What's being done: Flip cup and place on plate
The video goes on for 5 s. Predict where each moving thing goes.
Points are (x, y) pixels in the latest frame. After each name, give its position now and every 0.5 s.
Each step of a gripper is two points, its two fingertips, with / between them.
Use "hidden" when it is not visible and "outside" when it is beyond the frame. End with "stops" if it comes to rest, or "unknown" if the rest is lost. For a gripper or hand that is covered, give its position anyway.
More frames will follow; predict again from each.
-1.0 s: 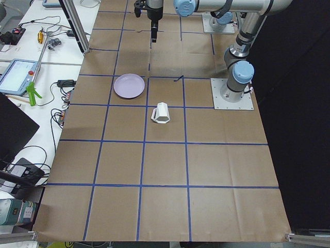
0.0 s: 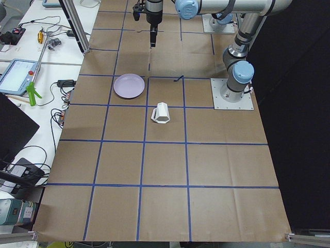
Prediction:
white faceted cup: (161, 113) (161, 113) (161, 113) (161, 113) (161, 113) (161, 113) (161, 113) (161, 112) (160, 110) (155, 101) (149, 91)
black robot gripper: (153, 47)/(153, 44) (157, 65)/(157, 62) (159, 88)/(159, 84) (159, 113)/(159, 108) (157, 128)/(158, 122) (159, 124)/(160, 118) (162, 120)/(162, 114) (162, 117)/(163, 111) (162, 114)/(163, 110) (156, 103)/(156, 100) (148, 92)/(149, 90)

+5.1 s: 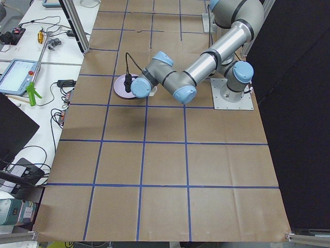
white faceted cup: (148, 89) (137, 81) (130, 79) (127, 80) (128, 81) stops
black robot gripper: (147, 90)/(147, 88) (136, 78)/(137, 77) (131, 74)/(133, 73) (129, 74)/(132, 73) (130, 75)/(132, 74) (131, 76)/(133, 75) (130, 74)/(135, 70) (135, 65)/(140, 60) (143, 50)/(146, 46) (148, 42)/(149, 39) (150, 40)/(151, 37)

